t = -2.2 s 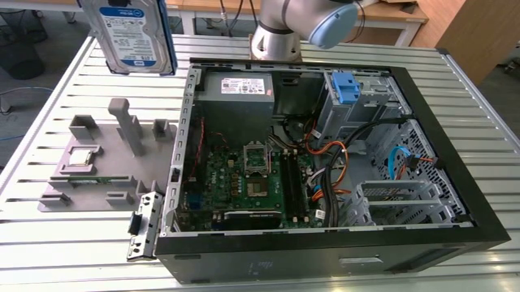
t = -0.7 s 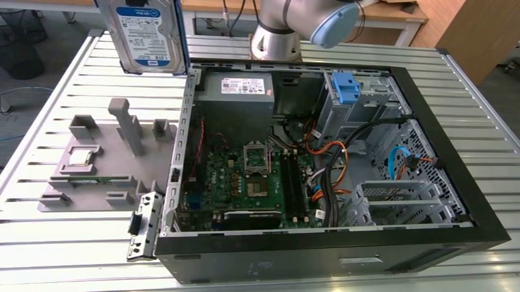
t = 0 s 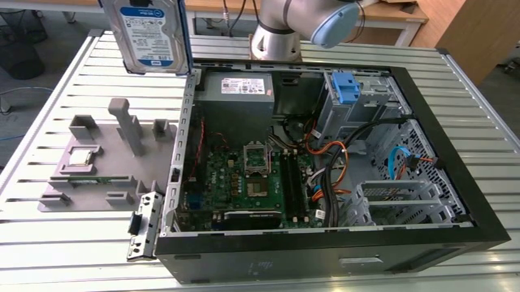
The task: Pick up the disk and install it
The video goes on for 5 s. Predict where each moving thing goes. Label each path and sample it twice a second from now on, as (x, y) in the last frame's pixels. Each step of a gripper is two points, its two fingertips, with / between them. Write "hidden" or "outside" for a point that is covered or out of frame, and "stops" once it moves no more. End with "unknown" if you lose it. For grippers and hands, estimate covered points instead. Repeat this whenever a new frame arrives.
hard disk in blue caddy: (149, 28) (159, 29) (169, 29) (179, 30) (190, 30) (201, 31) (214, 31) (228, 32) (242, 33) (256, 34) (270, 34)
gripper: outside/(140, 5) outside/(151, 5) outside/(163, 6) outside/(175, 7) outside/(186, 7) outside/(199, 8) outside/(212, 9) (227, 0)/(226, 10) (242, 1)/(242, 11) (256, 2)/(257, 11) (270, 3)/(271, 12)

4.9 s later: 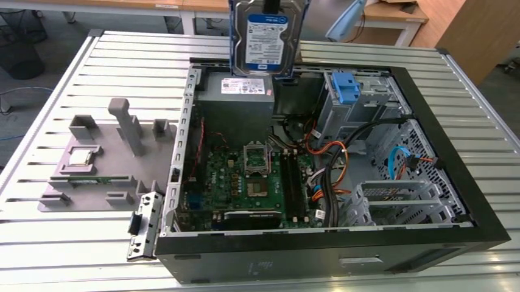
hard disk in blue caddy: (266, 34) (280, 35) (291, 36) (300, 36) (300, 36) (300, 37) (301, 39) (301, 42) (303, 46) (304, 50) (305, 54)
gripper: (267, 3)/(268, 12) (282, 3)/(283, 13) (295, 4)/(297, 14) (302, 5)/(304, 14) (302, 5)/(304, 14) (303, 6)/(305, 15) (303, 7)/(305, 17) (304, 10)/(306, 20) (305, 14)/(307, 24) (306, 18)/(309, 28) (308, 23)/(310, 33)

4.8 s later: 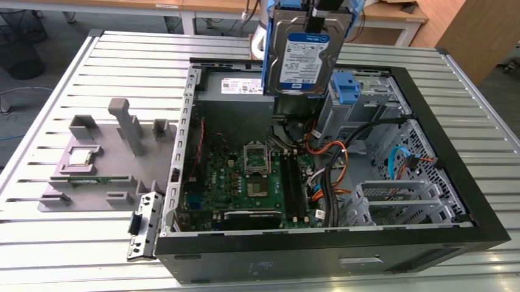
hard disk in blue caddy: (305, 52) (306, 57) (308, 63) (310, 69) (312, 75) (313, 81) (315, 86) (316, 92) stops
gripper: (307, 21)/(310, 31) (309, 26)/(311, 36) (310, 31)/(313, 42) (312, 36)/(315, 48) (314, 42)/(317, 54) (316, 48)/(319, 61) (318, 54)/(321, 67) (319, 58)/(323, 72) stops

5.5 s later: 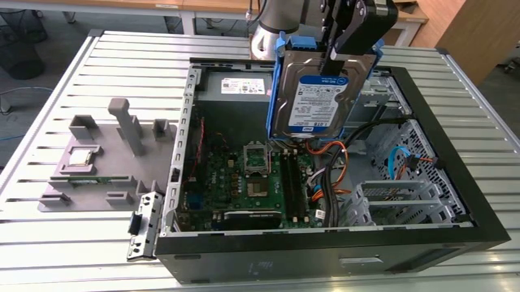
hard disk in blue caddy: (319, 92) (319, 92) (319, 92) (321, 92) (325, 93) (328, 93) (329, 95) (330, 97) (331, 100) stops
gripper: (322, 59)/(326, 73) (322, 59)/(326, 72) (322, 59)/(326, 72) (324, 59)/(328, 72) (328, 59)/(332, 73) (332, 59)/(336, 73) (332, 61)/(337, 74) (334, 64)/(338, 78) (335, 67)/(339, 81) stops

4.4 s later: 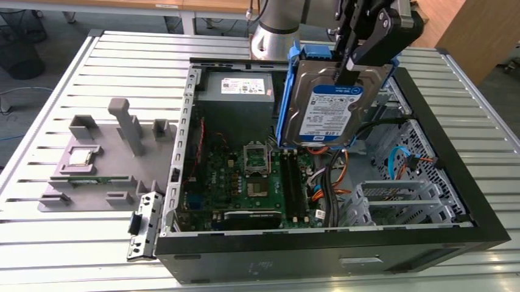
hard disk in blue caddy: (331, 102) (331, 102) (332, 101) (332, 100) (332, 99) (333, 101) (335, 103) (336, 106) (337, 108) stops
gripper: (335, 68)/(340, 82) (335, 68)/(340, 82) (335, 67)/(340, 82) (336, 65)/(341, 80) (336, 65)/(341, 80) (337, 67)/(342, 81) (338, 68)/(343, 83) (339, 71)/(344, 86) (341, 74)/(346, 89) stops

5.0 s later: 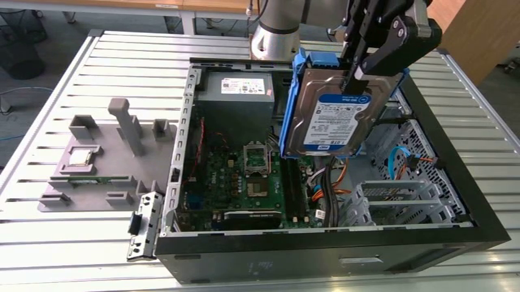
hard disk in blue caddy: (338, 110) (339, 112) (341, 116) (343, 122) (345, 127) (349, 131) (354, 133) (358, 135) (363, 137) (371, 138) (381, 139)
gripper: (342, 76)/(347, 91) (342, 77)/(348, 93) (344, 80)/(349, 96) (346, 85)/(352, 102) (350, 92)/(356, 110) (353, 99)/(360, 117) (355, 103)/(362, 121) (359, 103)/(366, 121) (368, 103)/(375, 122) (379, 103)/(387, 122) (389, 103)/(398, 122)

